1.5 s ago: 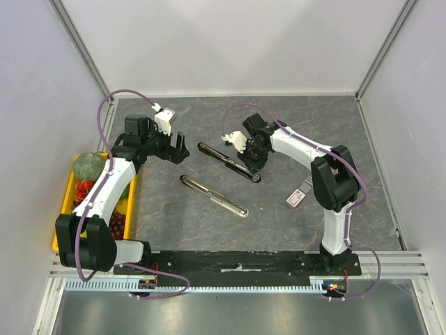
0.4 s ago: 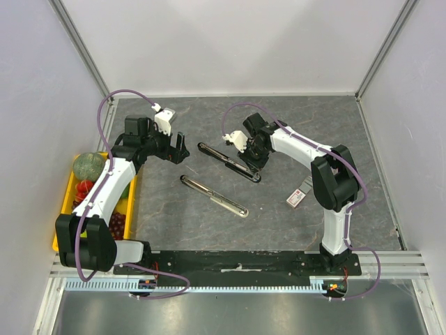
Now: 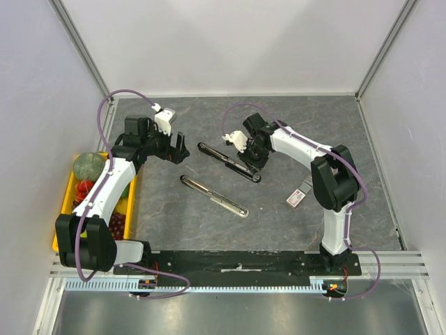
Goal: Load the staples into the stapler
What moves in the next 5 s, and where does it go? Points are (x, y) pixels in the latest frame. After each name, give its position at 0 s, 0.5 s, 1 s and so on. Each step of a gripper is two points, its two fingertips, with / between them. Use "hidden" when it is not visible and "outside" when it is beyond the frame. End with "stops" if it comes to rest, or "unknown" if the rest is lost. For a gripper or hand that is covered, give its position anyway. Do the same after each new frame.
robot's right gripper: (253, 173)/(254, 171) (254, 170)/(256, 167) (300, 175)/(302, 171) (306, 184)/(308, 180) (305, 186)/(306, 183) stops

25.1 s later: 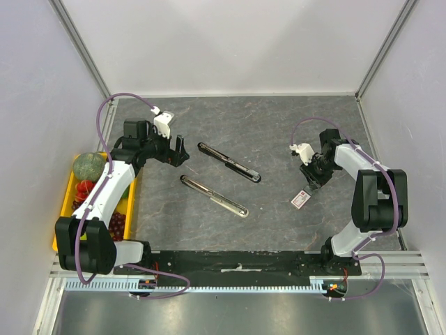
small silver staple strip: (314, 186) (315, 186) (315, 186) (316, 186) (316, 183) (299, 165) (258, 162) (248, 164) (249, 166) stops
robot's right gripper: (311, 189)/(314, 186) (312, 189)/(315, 186) (314, 190)/(317, 187) (315, 190)/(316, 188) (316, 186)/(317, 185) (296, 166)/(297, 165) (252, 158)/(252, 157) (246, 165)/(247, 164) (248, 167)/(248, 166) stops

